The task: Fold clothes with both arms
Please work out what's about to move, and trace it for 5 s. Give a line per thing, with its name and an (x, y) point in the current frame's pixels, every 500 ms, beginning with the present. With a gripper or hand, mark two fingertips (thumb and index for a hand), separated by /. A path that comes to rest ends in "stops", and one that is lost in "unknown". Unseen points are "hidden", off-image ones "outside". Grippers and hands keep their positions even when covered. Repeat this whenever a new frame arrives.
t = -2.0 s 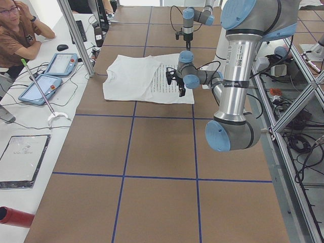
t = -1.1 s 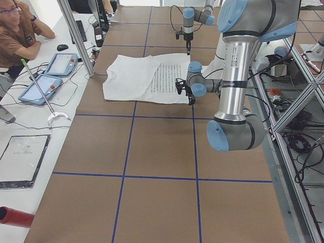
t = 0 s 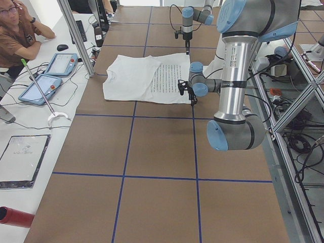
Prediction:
white printed T-shirt: (148, 79) (148, 79) (148, 79) (148, 78) (153, 77) (159, 75) (161, 76) (160, 77) (159, 79) (156, 79) (152, 80)
robot's left gripper: (192, 105)/(190, 99) (193, 105)/(192, 101) (193, 103)/(193, 101) (193, 96)/(193, 96) (195, 88)/(194, 88) (201, 84)/(201, 84) (214, 80)/(214, 80) (207, 77)/(207, 77) (189, 78)/(189, 78) (176, 79)/(175, 79) (160, 82)/(160, 82)
robot's right gripper: (188, 55)/(188, 55) (187, 54)/(187, 54) (187, 54)/(187, 54) (186, 53)/(186, 53) (186, 48)/(186, 48) (193, 41)/(193, 41) (199, 38)/(199, 38) (192, 40)/(192, 40) (179, 38)/(179, 38) (168, 38)/(168, 38) (160, 38)/(160, 38)

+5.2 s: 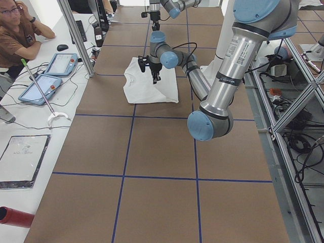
white printed T-shirt: (151, 80) (150, 80) (149, 80) (147, 80) (145, 80) (144, 80) stops
robot's left gripper: (154, 84)/(154, 83) (144, 88)/(143, 87) (136, 93)/(136, 92) (130, 96)/(130, 96) (129, 98)/(128, 98) (125, 98)/(125, 98) (123, 97)/(123, 97) (123, 97)/(123, 96) (124, 100)/(121, 91) (125, 98)/(121, 88) (126, 92)/(122, 82)
robot's right gripper: (157, 39)/(157, 39) (147, 43)/(147, 43) (139, 47)/(139, 47) (135, 50)/(135, 50) (134, 51)/(134, 51) (133, 51)/(133, 51) (133, 51)/(133, 51) (134, 52)/(134, 52) (135, 54)/(137, 51) (145, 53)/(147, 48) (157, 58)/(159, 54)

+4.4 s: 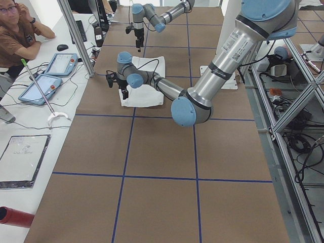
white printed T-shirt: (143, 83) (143, 83) (143, 83) (143, 83) (143, 82) (144, 81) (155, 73) (167, 65) (175, 60) (178, 60) (181, 59)
seated man's hand: (19, 11)/(15, 4) (18, 11)/(14, 5) (18, 12)/(14, 6) (17, 13)/(14, 7) (18, 16)/(16, 10) (21, 22)/(22, 17) (21, 17)/(20, 12) (20, 13)/(17, 7) (20, 10)/(16, 4) stops
robot's left gripper: (125, 99)/(121, 89) (126, 94)/(122, 83) (127, 89)/(123, 78) (127, 88)/(123, 78) (127, 88)/(123, 78) (127, 88)/(123, 78) (127, 87)/(123, 76) (129, 85)/(126, 74) (132, 83)/(128, 73) (135, 83)/(131, 73) (143, 78)/(140, 68)
robot's right gripper: (140, 52)/(143, 48) (155, 57)/(157, 52) (160, 61)/(162, 56) (162, 61)/(164, 57) (164, 61)/(165, 58) (165, 58)/(165, 58) (173, 48)/(173, 48) (187, 43)/(187, 43) (205, 44)/(205, 44) (210, 46)/(210, 44) (197, 45)/(197, 41)

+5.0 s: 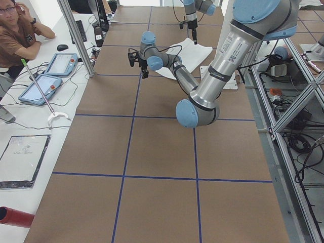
white printed T-shirt: (181, 59) (181, 59) (181, 59) (181, 59) (181, 59) (181, 59) (181, 60) (180, 60) (170, 65) (159, 70) (149, 74)
robot's left gripper: (145, 78)/(142, 67) (173, 72)/(169, 63) (185, 75)/(180, 67) (186, 81)/(180, 72) (185, 81)/(180, 73) (183, 82)/(179, 75) (181, 81)/(179, 77) (176, 79)/(175, 78) (158, 82)/(158, 82) (137, 87)/(137, 87) (121, 81)/(121, 80)
robot's right gripper: (195, 44)/(195, 41) (177, 38)/(179, 36) (172, 37)/(174, 34) stops

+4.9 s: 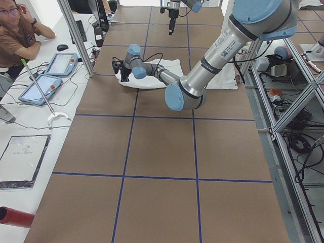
robot's left gripper: (123, 82)/(123, 82) (116, 80)/(116, 79) (113, 78)/(113, 72) (108, 77)/(108, 65) (119, 80)/(118, 68) (143, 74)/(142, 62) (154, 72)/(153, 60) (156, 79)/(154, 68) stops
robot's right gripper: (171, 36)/(172, 33) (171, 36)/(172, 33) (170, 36)/(172, 34) (168, 39)/(170, 36) (166, 47)/(166, 43) (167, 57)/(165, 50) (172, 65)/(167, 58) (172, 67)/(168, 59) (175, 68)/(171, 61) stops

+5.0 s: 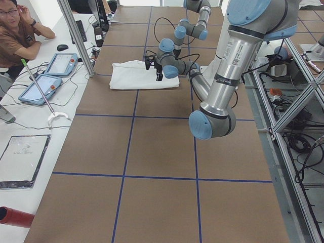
robot's left gripper: (157, 80)/(156, 69) (159, 78)/(157, 67) stops
robot's right gripper: (176, 67)/(171, 60) (174, 62)/(170, 55) (173, 55)/(170, 48) (165, 57)/(162, 50) (159, 65)/(156, 58) (158, 67)/(154, 60) (158, 66)/(155, 59) (157, 58)/(153, 51) (155, 54)/(152, 47) (148, 61)/(145, 54) (148, 66)/(145, 59)

